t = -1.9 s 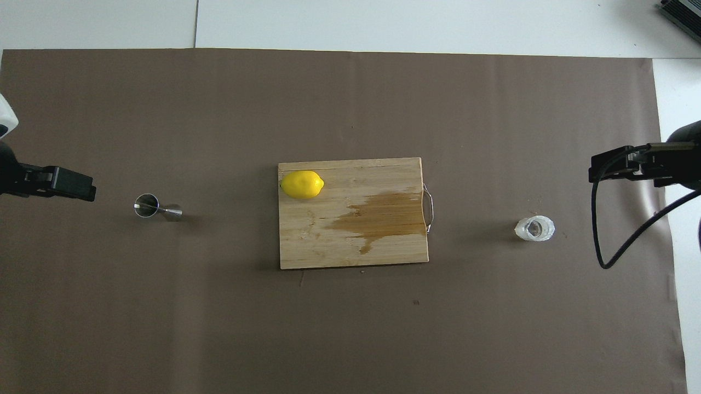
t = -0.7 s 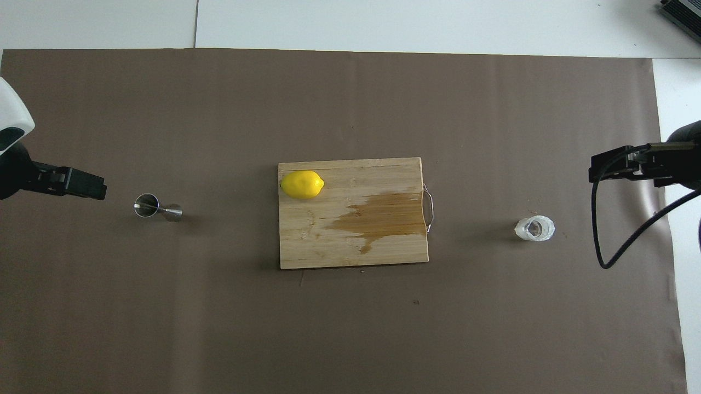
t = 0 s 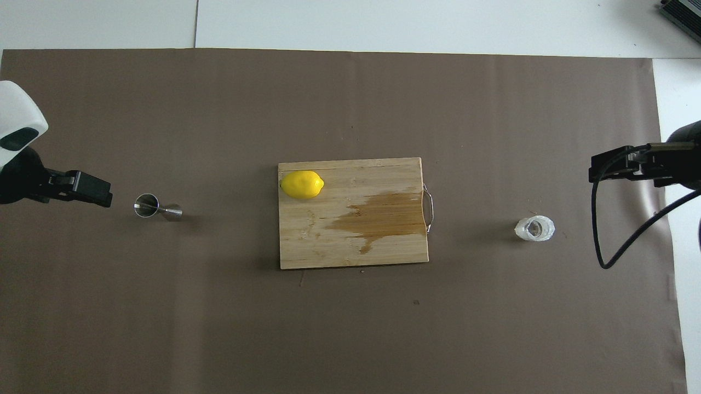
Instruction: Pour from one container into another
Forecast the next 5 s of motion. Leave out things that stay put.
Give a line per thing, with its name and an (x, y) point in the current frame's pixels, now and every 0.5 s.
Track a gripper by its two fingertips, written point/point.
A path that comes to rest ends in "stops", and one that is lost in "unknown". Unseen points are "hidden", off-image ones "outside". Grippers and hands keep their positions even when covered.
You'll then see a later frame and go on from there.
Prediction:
steel jigger: (157, 208) (157, 208) (157, 208) (157, 208) (157, 208) (157, 208) (157, 208) (157, 208) (157, 208) (157, 202) (158, 188)
robot's left gripper: (105, 199)/(47, 195) (125, 159)/(76, 179) (132, 158)/(112, 201) (121, 177)/(125, 221) (123, 196)/(141, 233) (130, 188)/(152, 222) (134, 187)/(157, 221) (139, 192)/(158, 221) (143, 197)/(155, 214) (143, 191)/(155, 209) (144, 174)/(153, 195)

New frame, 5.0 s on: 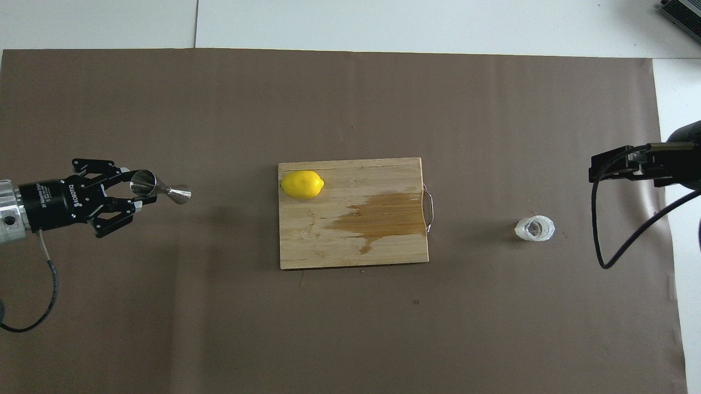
steel jigger: (158, 188) (211, 166) (319, 174) (369, 194) (387, 203) stops
robot's left gripper: (144, 174)/(153, 195) (197, 150)/(208, 169) (319, 163)/(337, 179) (372, 193)/(390, 208) (378, 192)/(396, 206) (376, 192)/(401, 212) (370, 174)/(404, 205) (326, 142)/(348, 182) (251, 125)/(259, 171) (202, 124)/(198, 170) (152, 125)/(134, 168)

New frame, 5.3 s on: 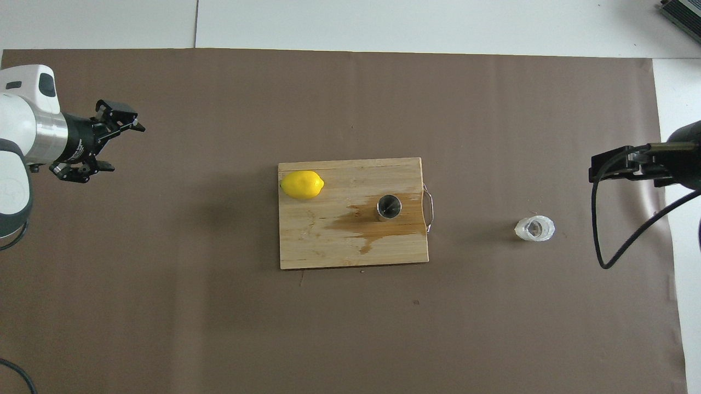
robot's left gripper: (138, 127)/(110, 164) (118, 134)/(77, 156) (102, 149)/(52, 163) (88, 165)/(29, 174) (91, 193)/(28, 195) (77, 198)/(12, 202) stops
robot's right gripper: (656, 178)/(594, 175) (661, 179)/(599, 174) (683, 186)/(621, 178) (680, 188)/(618, 180) (678, 181)/(617, 180) (660, 171)/(613, 192) (601, 188)/(581, 226) (572, 196)/(563, 237) (556, 202)/(557, 243) (549, 205)/(554, 244) (536, 207)/(541, 244)

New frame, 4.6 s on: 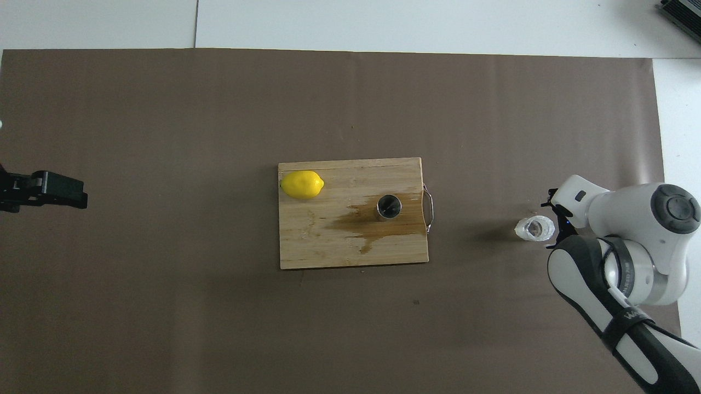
small clear glass: (535, 229) (535, 229) (533, 228) (531, 212) (503, 192) (476, 179) hidden hidden (447, 194) (426, 198) (414, 198)
robot's right gripper: (545, 205)/(550, 243) (532, 207)/(537, 245) (529, 216)/(532, 236) (528, 200)/(530, 222) (501, 180)/(502, 203) (478, 161)/(477, 186) (470, 154)/(471, 180) (458, 166)/(461, 192) (448, 181)/(452, 207) (428, 186)/(433, 210) (414, 184)/(420, 208)

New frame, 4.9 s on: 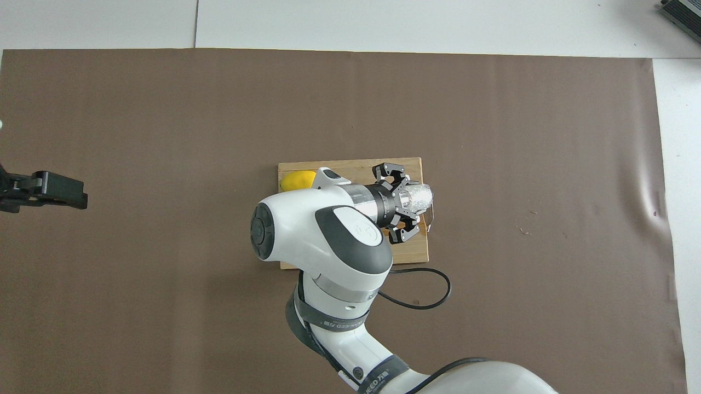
small clear glass: (414, 198) (413, 197) (413, 196) (414, 197) (414, 199) (415, 200) (416, 200) (416, 198) (416, 195) (402, 206) (416, 198)
robot's right gripper: (416, 184)/(422, 208) (414, 179)/(421, 203) (414, 181)/(423, 204) (416, 183)/(426, 205) (415, 183)/(426, 205) (415, 182)/(427, 205) (416, 184)/(427, 206) (416, 184)/(428, 206) (416, 178)/(428, 200) (401, 188)/(415, 208) (416, 180)/(429, 201)

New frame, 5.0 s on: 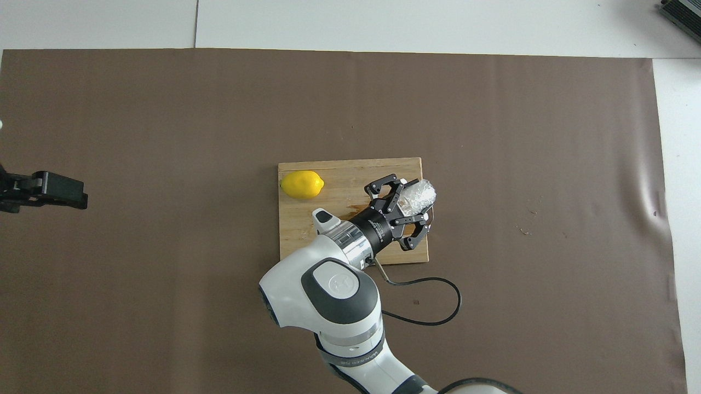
small clear glass: (416, 198) (452, 186) (478, 177) hidden (537, 193) (549, 211) (556, 221) stops
robot's right gripper: (416, 180)/(429, 201) (441, 167)/(450, 191) (488, 165)/(488, 190) (523, 171)/(520, 194) (538, 185)/(537, 205) (548, 202)/(549, 222) (554, 204)/(558, 236) (573, 180)/(574, 220) (593, 157)/(573, 196) (617, 150)/(575, 175) (633, 164)/(579, 169)

